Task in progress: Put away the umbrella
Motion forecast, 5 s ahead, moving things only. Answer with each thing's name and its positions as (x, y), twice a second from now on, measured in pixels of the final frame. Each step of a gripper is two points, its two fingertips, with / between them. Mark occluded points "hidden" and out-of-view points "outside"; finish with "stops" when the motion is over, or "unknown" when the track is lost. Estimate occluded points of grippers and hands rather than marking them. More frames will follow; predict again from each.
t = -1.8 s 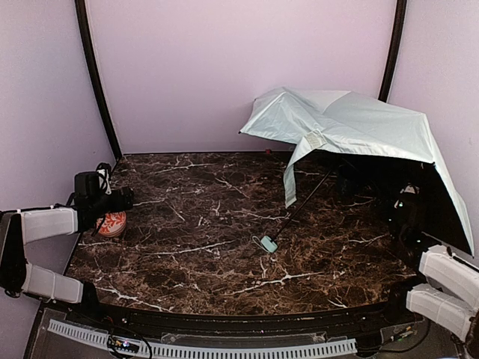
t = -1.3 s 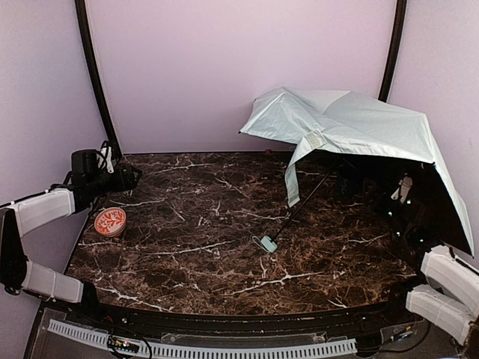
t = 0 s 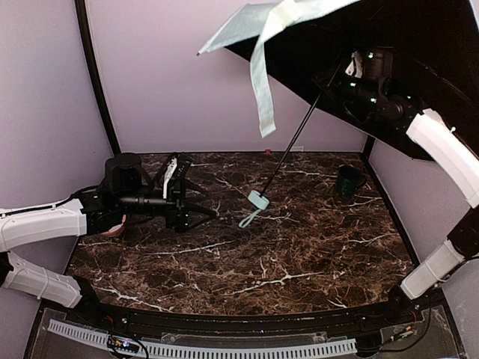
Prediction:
mint green umbrella: (363, 67) (307, 78) (281, 71) (268, 79) (256, 85) (243, 79) (241, 80) (231, 67) (228, 61) (224, 64) (218, 66)
robot's left gripper: (211, 195)/(215, 214) (240, 195)/(231, 222) (253, 198)/(253, 215) (265, 207)/(264, 215) (263, 207)/(263, 208) (252, 192)/(253, 193) (241, 189)/(254, 201) (247, 184)/(259, 199) (261, 195)/(262, 196) (243, 184)/(245, 185) (236, 169)/(237, 169)
robot's right gripper: (312, 77)/(313, 78) (257, 99)/(258, 100) (237, 92)/(238, 93) (234, 96)/(234, 98) (242, 88)/(246, 95) (242, 102)/(251, 108) (242, 106)/(243, 107) (233, 95)/(232, 96) (224, 96)/(223, 99) (229, 103)/(241, 111) (229, 120)/(243, 125)

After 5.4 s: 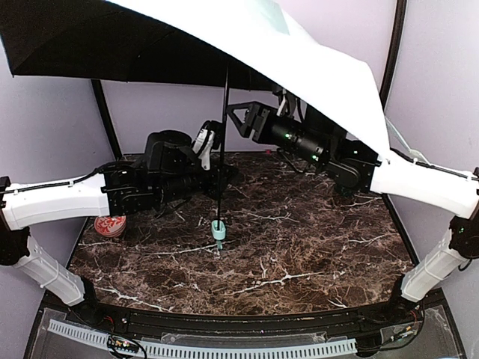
mint green umbrella: (213, 64) (217, 64) (206, 64) (241, 53) (243, 56) (234, 60) (258, 68) (258, 70) (251, 63) (247, 61) (247, 64)
robot's left gripper: (234, 168)/(235, 169) (237, 173)/(238, 174) (239, 177)/(248, 192) (253, 184)/(250, 198) (258, 198)/(257, 199) (230, 175)/(232, 176) (216, 175)/(218, 175) (217, 181)/(218, 182) (225, 175)/(236, 191) (243, 193)/(243, 194) (239, 191)/(240, 192)
robot's right gripper: (228, 108)/(246, 112) (224, 102)/(227, 103) (224, 106)/(225, 106) (227, 86)/(226, 86) (228, 93)/(224, 91) (245, 123)/(256, 127) (230, 130)/(244, 137) (223, 116)/(225, 117) (218, 117)/(218, 117) (221, 106)/(221, 106) (239, 90)/(247, 93)

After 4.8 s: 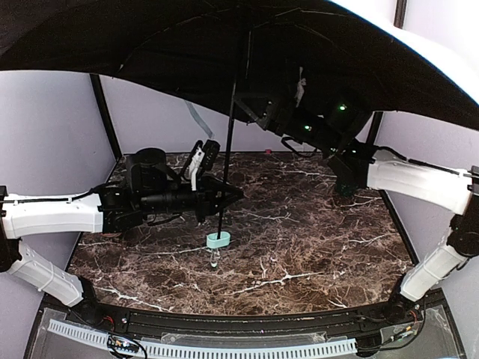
mint green umbrella: (247, 61) (245, 69) (244, 75) (250, 78) (252, 77) (254, 77) (254, 78) (256, 81) (256, 80) (251, 77) (250, 77)
robot's left gripper: (242, 192)/(242, 193) (234, 191)/(235, 192) (231, 178)/(242, 187) (242, 189)/(243, 190) (243, 189)/(244, 190) (244, 188)/(245, 188) (244, 189)/(245, 190) (243, 193)/(243, 193) (242, 190)/(243, 190) (241, 186)/(241, 187) (241, 186)/(241, 186)
robot's right gripper: (234, 96)/(237, 97) (230, 107)/(233, 108) (226, 119)/(226, 119) (223, 108)/(230, 112) (245, 64)/(253, 73) (244, 66)/(253, 75) (243, 65)/(254, 75) (251, 70)/(253, 73) (248, 77)/(258, 85) (259, 64)/(267, 71) (248, 64)/(257, 71)

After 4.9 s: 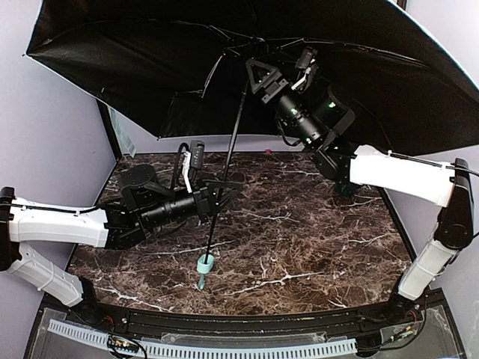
mint green umbrella: (250, 76) (249, 79) (240, 90) (245, 90) (256, 88) (267, 71) (276, 57) (261, 66) (248, 103) (239, 164) (238, 163)
robot's left gripper: (241, 186)/(241, 186) (240, 185)/(241, 186) (235, 183)/(236, 183) (237, 190)/(238, 191) (234, 189)/(235, 190) (201, 189)/(210, 202) (173, 179)/(188, 190) (154, 152)/(174, 156) (128, 150)/(148, 149) (131, 132)/(148, 135) (133, 95)/(152, 100)
robot's right gripper: (249, 62)/(259, 70) (249, 68)/(251, 70) (237, 90)/(239, 92) (234, 110)/(237, 111) (219, 141)/(220, 141) (256, 113)/(258, 113) (263, 61)/(265, 61) (253, 74)/(256, 73) (243, 94)/(245, 92) (237, 164)/(238, 162) (226, 104)/(228, 102)

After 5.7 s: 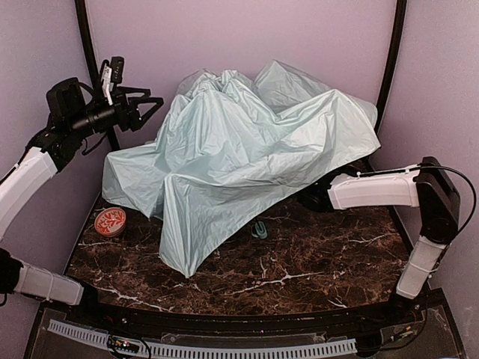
mint green umbrella: (236, 161) (236, 160) (229, 154) (214, 151) (216, 156) (220, 163) (229, 170) (242, 168) (248, 132) (249, 116) (245, 143)
robot's left gripper: (150, 91)/(162, 101) (208, 108)/(203, 125) (208, 112)/(208, 116) (192, 108)/(193, 110) (193, 119)/(193, 122) (208, 129)/(207, 132) (222, 125)/(221, 132) (209, 109)/(218, 125) (162, 87)/(187, 104) (135, 105)/(164, 116) (135, 111)/(163, 122)
robot's right gripper: (221, 164)/(222, 162) (207, 165)/(208, 164) (201, 181)/(212, 162) (260, 211)/(279, 188) (303, 91)/(317, 72) (221, 134)/(227, 112) (212, 137)/(214, 128) (242, 135)/(242, 133) (252, 108)/(253, 107) (267, 17)/(269, 17) (255, 218)/(256, 217)

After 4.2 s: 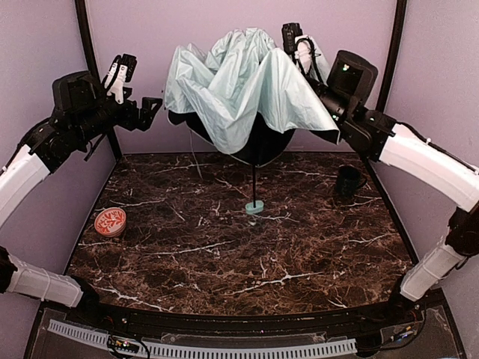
mint green umbrella: (249, 105) (249, 125) (242, 158) (247, 176) (270, 171) (294, 166) (296, 159) (293, 154) (279, 196) (255, 227) (243, 237)
robot's left gripper: (133, 91)/(163, 102) (134, 108)/(163, 119) (138, 113)/(165, 124) (152, 129)/(175, 143) (168, 135)/(184, 149) (185, 172)/(190, 190) (218, 213)/(211, 240) (218, 230)/(218, 230) (203, 194)/(203, 194) (223, 178)/(223, 178) (235, 197)/(235, 197)
robot's right gripper: (252, 64)/(254, 63) (260, 96)/(262, 96) (246, 197)/(248, 196) (253, 137)/(254, 136) (305, 122)/(307, 121) (309, 103)/(309, 100) (279, 114)/(279, 111) (297, 94)/(296, 91) (280, 153)/(279, 150) (237, 220)/(237, 218) (212, 226)/(211, 222)

